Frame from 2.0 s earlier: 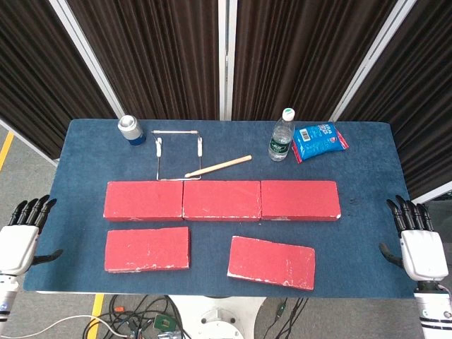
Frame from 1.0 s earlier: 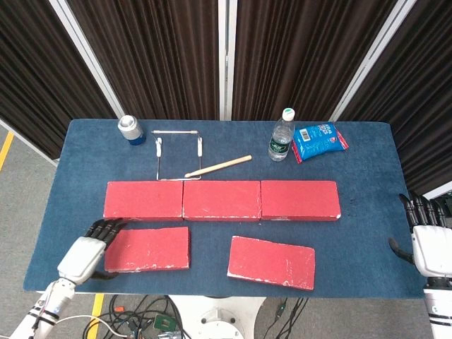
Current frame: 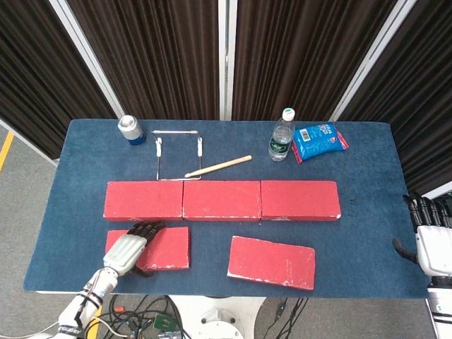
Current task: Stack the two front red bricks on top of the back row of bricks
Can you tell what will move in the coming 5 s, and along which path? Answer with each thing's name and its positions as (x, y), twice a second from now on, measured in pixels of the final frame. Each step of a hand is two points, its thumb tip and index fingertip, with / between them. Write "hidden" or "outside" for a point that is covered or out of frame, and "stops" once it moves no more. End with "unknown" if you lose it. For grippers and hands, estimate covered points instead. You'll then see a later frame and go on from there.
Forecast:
red brick: (147, 249) (147, 249) (147, 251) (146, 245) (161, 212) (166, 198) (169, 194) (172, 196) stops
left robot hand: (153, 274)/(165, 225) (155, 272)/(167, 225) (155, 273)/(167, 226) (153, 269)/(165, 220) (164, 235)/(182, 189) (171, 220)/(184, 174) (176, 215)/(187, 170) (179, 218)/(192, 173) stops
right robot hand: (394, 239)/(403, 196) (396, 241)/(407, 197) (398, 239)/(410, 196) (398, 238)/(411, 196) (399, 233)/(415, 189) stops

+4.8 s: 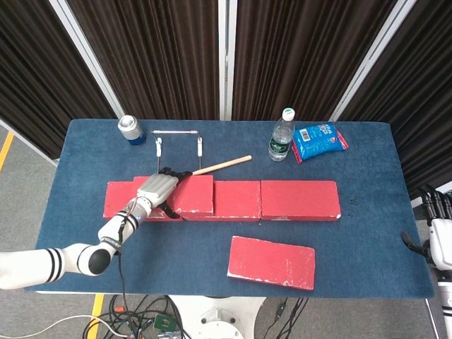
left robot hand: (179, 216)/(191, 173) (179, 216)/(192, 174) (179, 217)/(194, 174) (181, 217)/(196, 174) (190, 220)/(206, 176) (199, 218)/(214, 174) (202, 215)/(214, 171) (181, 215)/(193, 168) (150, 216)/(161, 166) (94, 225)/(95, 174) (69, 235)/(62, 184)
right robot hand: (403, 232)/(417, 188) (402, 232)/(417, 188) (402, 233)/(417, 189) (403, 232)/(417, 189) (403, 232)/(418, 189) (405, 233)/(420, 189) (405, 234)/(421, 190) (402, 236)/(417, 192) (393, 245)/(406, 198) (354, 273)/(353, 221) (308, 290)/(298, 237)

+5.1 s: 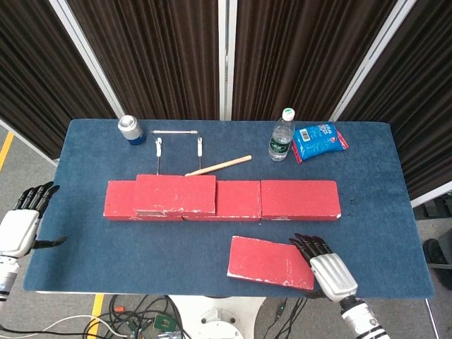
red brick: (272, 263) (272, 263) (272, 263) (272, 262) (272, 261) (272, 259) (285, 236) (294, 205) (279, 194) (270, 197) (269, 196)
left robot hand: (67, 237)/(59, 186) (64, 242)/(56, 191) (61, 239)/(53, 189) (62, 241)/(53, 191) (63, 242)/(54, 191) (63, 242)/(55, 192) (64, 242)/(56, 192) (65, 242)/(55, 191) (64, 243)/(53, 192) (64, 244)/(53, 194) (65, 245)/(55, 195)
right robot hand: (300, 292)/(290, 239) (284, 290)/(271, 240) (275, 287)/(263, 238) (273, 285)/(262, 237) (273, 284)/(263, 235) (273, 283)/(265, 233) (287, 261)/(279, 209) (297, 230)/(286, 179) (285, 216)/(268, 168) (277, 217)/(260, 171) (273, 216)/(258, 170)

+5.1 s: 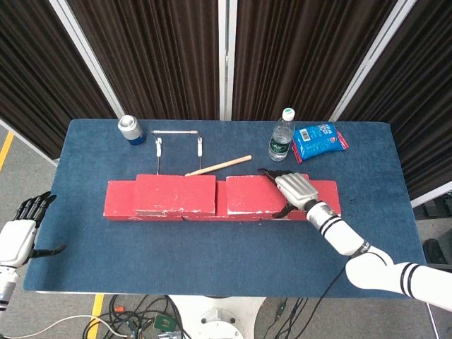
red brick: (268, 196) (267, 196) (263, 196) (260, 196) (259, 197) stops
right robot hand: (273, 215)/(258, 169) (270, 216)/(257, 170) (266, 215)/(254, 169) (263, 216)/(251, 170) (261, 216)/(249, 171) (260, 217)/(248, 171) (260, 216)/(247, 171) (259, 217)/(246, 171) (262, 218)/(248, 173) (270, 215)/(256, 167) (338, 216)/(334, 162)

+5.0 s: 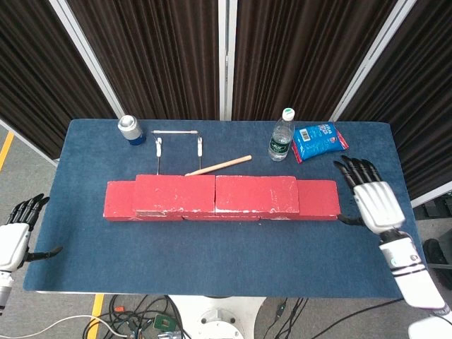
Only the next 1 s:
left robot hand: (61, 247)/(49, 198) (66, 254)/(53, 205) (59, 258)/(45, 210)
right robot hand: (338, 216)/(334, 162) (391, 254)/(400, 205) (396, 269)/(408, 222)

